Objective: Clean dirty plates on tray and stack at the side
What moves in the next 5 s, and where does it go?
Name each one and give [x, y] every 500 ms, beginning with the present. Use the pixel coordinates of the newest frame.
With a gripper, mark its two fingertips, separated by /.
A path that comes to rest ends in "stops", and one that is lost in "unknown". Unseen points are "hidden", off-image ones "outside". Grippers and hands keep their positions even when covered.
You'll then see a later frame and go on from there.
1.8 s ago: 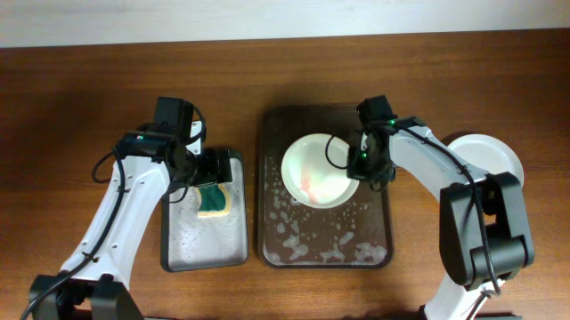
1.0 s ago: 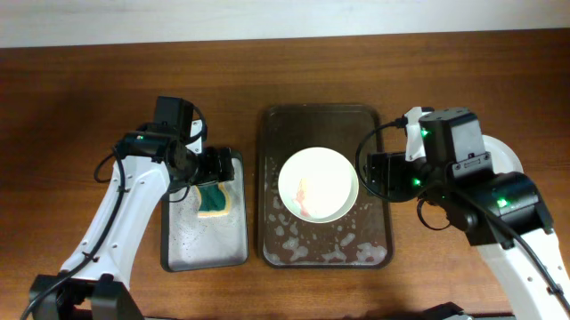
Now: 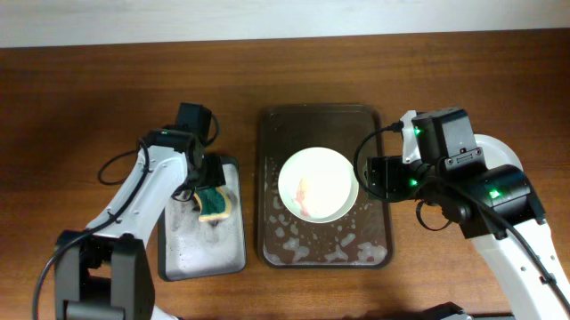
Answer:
white plate with red smear: [318, 185] [318, 185] [318, 185] [318, 185] [318, 185] [317, 181] [316, 180] [315, 177] [314, 176] [324, 179] [341, 183]
green and yellow sponge: [213, 203] [210, 206] [208, 209] [226, 178] [279, 176] [302, 177] [298, 187] [311, 182] [302, 179] [266, 189] [222, 203]
robot's left gripper: [184, 186]/[215, 179] [192, 183]/[208, 180] [206, 196]/[206, 196] [220, 162]/[220, 162] [283, 162]/[283, 162] [295, 171]/[295, 171] [312, 182]/[312, 182] [293, 168]/[293, 168] [324, 175]/[324, 175] [274, 157]/[274, 157] [207, 164]/[207, 164]
robot's right gripper: [365, 173]/[410, 169] [365, 173]/[410, 169] [366, 174]/[411, 171] [352, 173]/[367, 171] [355, 172]/[362, 173] [353, 179]/[353, 179] [353, 181]/[353, 181] [349, 183]/[349, 183] [351, 182]/[351, 182] [349, 183]/[350, 183] [381, 168]/[381, 168]

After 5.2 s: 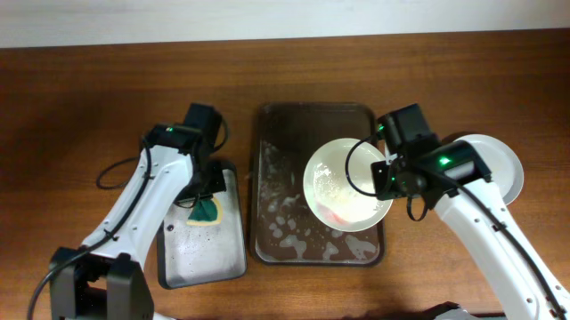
white plate with red smear: [348, 185] [343, 176] [343, 165] [349, 159] [347, 155] [345, 158] [342, 166] [472, 131] [484, 161] [481, 170] [481, 170]
robot's left gripper: [203, 193]/[203, 193] [168, 191]/[214, 176] [166, 191]/[213, 176] [166, 191]/[213, 176] [166, 191]/[213, 177] [166, 191]/[213, 177] [166, 191]/[213, 177] [166, 192]/[213, 177] [166, 192]/[213, 177] [166, 192]/[213, 177] [199, 184]/[222, 177]
robot's right gripper: [391, 178]/[391, 178] [378, 182]/[378, 182] [384, 163]/[384, 163] [384, 162]/[384, 162] [379, 154]/[379, 154] [378, 150]/[378, 150] [383, 161]/[383, 161] [521, 146]/[521, 146] [513, 182]/[519, 189] [421, 160]/[441, 164] [366, 186]/[382, 184]

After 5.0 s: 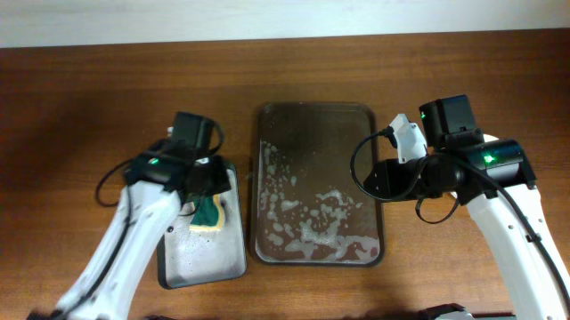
green and yellow sponge: [208, 212] [209, 212] hidden hidden [208, 167] stops
small soapy metal tray: [201, 226] [202, 225] [198, 190] [198, 182] stops
robot's left gripper: [199, 184]/[222, 177] [239, 191]/[239, 191] [238, 163]/[238, 163] [233, 161]/[254, 161] [179, 183]/[231, 184] [164, 191]/[219, 194] [164, 192]/[219, 194] [164, 192]/[219, 194] [141, 197]/[190, 196] [156, 204]/[200, 202] [156, 204]/[200, 202]
robot's right gripper: [366, 186]/[382, 184] [366, 186]/[382, 185] [367, 186]/[382, 185] [365, 186]/[386, 184] [385, 193]/[433, 175] [402, 203]/[455, 183] [380, 202]/[425, 189] [375, 203]/[418, 190] stops

